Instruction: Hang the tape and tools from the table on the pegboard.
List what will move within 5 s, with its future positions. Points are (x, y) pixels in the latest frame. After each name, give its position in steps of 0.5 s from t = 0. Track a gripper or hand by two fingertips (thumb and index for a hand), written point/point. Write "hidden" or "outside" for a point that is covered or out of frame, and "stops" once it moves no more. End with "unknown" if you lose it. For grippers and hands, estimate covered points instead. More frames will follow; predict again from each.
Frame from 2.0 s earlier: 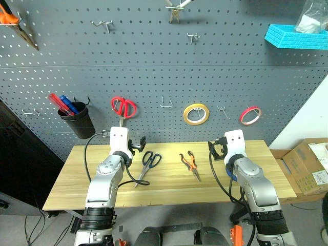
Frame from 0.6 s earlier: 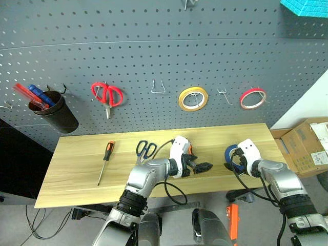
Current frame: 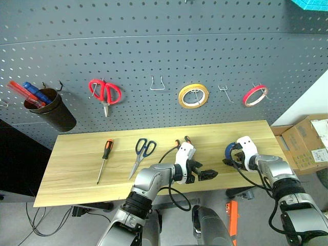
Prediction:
blue tape roll: (237, 153) (236, 153) (243, 142) (232, 125) (226, 117) (223, 117) (220, 117) (215, 114) (215, 111) (218, 106) (220, 103)
orange and black pliers: (187, 150) (187, 150) (187, 154) (187, 161) (186, 161) (186, 161) (186, 161) (186, 160) (186, 158) (186, 155) (185, 152)
blue-handled scissors: (142, 155) (142, 155) (143, 158) (144, 165) (144, 166) (144, 166) (143, 166) (144, 165) (144, 163) (144, 160) (143, 157)
orange and black screwdriver: (106, 158) (106, 158) (107, 161) (110, 167) (110, 169) (109, 169) (109, 169) (109, 167) (109, 165) (108, 161) (107, 158)
left gripper: (203, 165)/(218, 173) (203, 161)/(219, 169) (188, 144)/(202, 153) (187, 133)/(201, 142) (188, 126)/(202, 134) (192, 124)/(206, 132) (195, 122)/(211, 131) (184, 133)/(199, 139) (169, 146)/(185, 150) (159, 157)/(175, 160) (154, 160)/(171, 162)
right gripper: (223, 160)/(238, 154) (229, 160)/(234, 156) (229, 155)/(233, 151) (220, 134)/(223, 132) (214, 129)/(219, 125) (213, 129)/(218, 123) (211, 129)/(218, 122) (198, 138)/(211, 129) (186, 149)/(203, 141) (181, 158)/(197, 151) (182, 157)/(194, 151)

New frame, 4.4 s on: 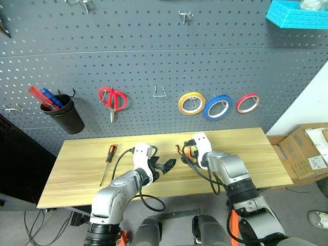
blue tape roll: (217, 107) (219, 104) (222, 100) (225, 98) (227, 98) (230, 106) (230, 113) (229, 115) (229, 115) (228, 114) (226, 113)
orange and black pliers: (186, 156) (185, 153) (185, 150) (184, 146) (183, 134) (173, 98) (171, 65) (174, 68) (171, 76) (169, 85) (164, 91)
blue-handled scissors: (144, 160) (143, 157) (142, 154) (141, 152) (141, 151) (146, 154) (150, 156) stops
orange and black screwdriver: (109, 161) (107, 159) (105, 156) (104, 155) (103, 154) (109, 154) (116, 155) (117, 156) (117, 156) stops
left gripper: (159, 157)/(176, 159) (155, 159)/(172, 161) (151, 162)/(168, 163) (147, 162)/(164, 163) (140, 152)/(157, 154) (127, 134)/(143, 133) (129, 116)/(143, 113) (140, 114)/(156, 112) (137, 119)/(154, 118) (134, 124)/(151, 124) (129, 132)/(147, 134)
right gripper: (181, 158)/(198, 151) (182, 157)/(195, 151) (182, 156)/(192, 151) (182, 152)/(189, 149) (181, 143)/(187, 140) (170, 109)/(178, 107) (166, 77)/(176, 76) (169, 79)/(176, 79) (170, 94)/(181, 90) (172, 109)/(187, 100) (175, 128)/(192, 114)

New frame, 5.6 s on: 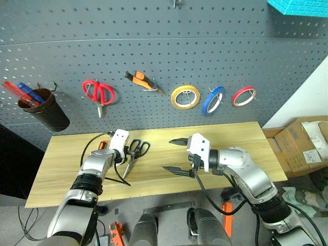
blue tape roll: (213, 100) (212, 96) (213, 96) (215, 96) (215, 96) (219, 102) (223, 108) (223, 112) (223, 113) stops
orange and black pliers: (143, 83) (138, 78) (140, 78) (140, 77) (141, 77) (151, 82) (158, 87) (161, 91) (162, 92) stops
blue-handled scissors: (136, 155) (134, 154) (135, 153) (136, 153) (136, 148) (126, 134) (122, 125) (122, 116) (118, 111) (116, 113) (122, 108)
orange and black screwdriver: (99, 159) (95, 156) (96, 156) (97, 156) (97, 155) (103, 156) (110, 158) (113, 159) stops
left gripper: (117, 151)/(140, 153) (113, 162)/(134, 164) (121, 164)/(133, 165) (128, 165)/(132, 166) (128, 162)/(132, 163) (120, 151)/(125, 152) (117, 144)/(123, 145) (117, 136)/(123, 137) (114, 132)/(120, 133) (112, 134)/(118, 135) (118, 127)/(124, 129)
right gripper: (162, 167)/(169, 142) (161, 162)/(168, 138) (162, 161)/(169, 136) (163, 160)/(170, 135) (158, 144)/(170, 122) (156, 127)/(171, 108) (154, 120)/(168, 101) (155, 117)/(168, 98) (156, 116)/(169, 97) stops

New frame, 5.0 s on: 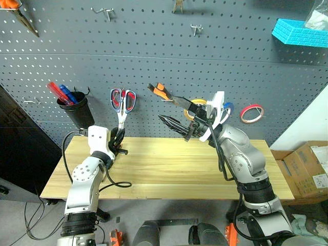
blue tape roll: (223, 114) (223, 114) (223, 106) (223, 97) (220, 87) (222, 83) (223, 81) (224, 82) (226, 87) (226, 98) (226, 109)
orange and black pliers: (162, 93) (162, 93) (155, 85) (148, 74) (135, 64) (133, 59) (133, 57) (134, 57) (141, 61) (152, 74) (163, 87)
blue-handled scissors: (122, 108) (120, 107) (112, 101) (99, 92) (86, 88) (80, 84) (78, 82) (79, 82) (87, 85) (104, 93) (120, 102)
orange and black screwdriver: (114, 161) (114, 161) (108, 157) (101, 153) (92, 150) (90, 147) (90, 146) (94, 145) (92, 136) (79, 115) (65, 93)
left gripper: (118, 127)/(124, 129) (106, 129)/(133, 129) (99, 132)/(124, 132) (90, 134)/(114, 134) (84, 138)/(110, 138) (81, 143)/(104, 144) (86, 141)/(104, 141) (93, 139)/(104, 139) (91, 131)/(97, 131) (77, 113)/(83, 113) (63, 95)/(69, 95)
right gripper: (158, 115)/(171, 96) (158, 115)/(172, 97) (149, 124)/(163, 104) (136, 134)/(151, 113) (146, 134)/(161, 117) (152, 135)/(166, 118) (155, 135)/(169, 118) (157, 132)/(171, 116) (157, 122)/(172, 107) (152, 110)/(167, 96) (147, 97)/(161, 84)

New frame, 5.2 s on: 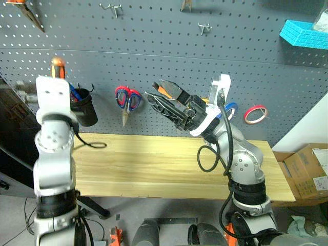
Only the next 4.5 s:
blue tape roll: (227, 114) (229, 116) (226, 115) (221, 115) (219, 115) (218, 115) (215, 115) stops
orange and black pliers: (167, 92) (169, 93) (165, 94) (161, 94) (160, 95) (159, 95) (156, 96) (153, 96) stops
blue-handled scissors: (127, 105) (127, 105) (124, 106) (122, 107) (120, 108) (120, 108) (117, 109) (113, 110) stops
orange and black screwdriver: (59, 85) (71, 59) (76, 72) (78, 89) (79, 97) (77, 97) (73, 99) (68, 102) stops
left gripper: (57, 88)/(64, 88) (69, 59)/(76, 59) (72, 71)/(81, 71) (71, 88)/(83, 89) (77, 96)/(102, 96) (99, 118)/(129, 117) (105, 142)/(134, 142) (109, 141)/(137, 141) (109, 141)/(138, 140) (105, 139)/(133, 138)
right gripper: (145, 92)/(159, 80) (146, 84)/(161, 73) (148, 85)/(165, 74) (151, 87)/(169, 76) (159, 89)/(180, 77) (186, 110)/(211, 102) (212, 141)/(238, 140) (214, 143)/(241, 142) (211, 143)/(238, 141) (206, 139)/(233, 137)
human hand: outside outside outside outside outside outside outside (289, 201)/(293, 209) (303, 212)/(306, 219) (319, 222)/(319, 230)

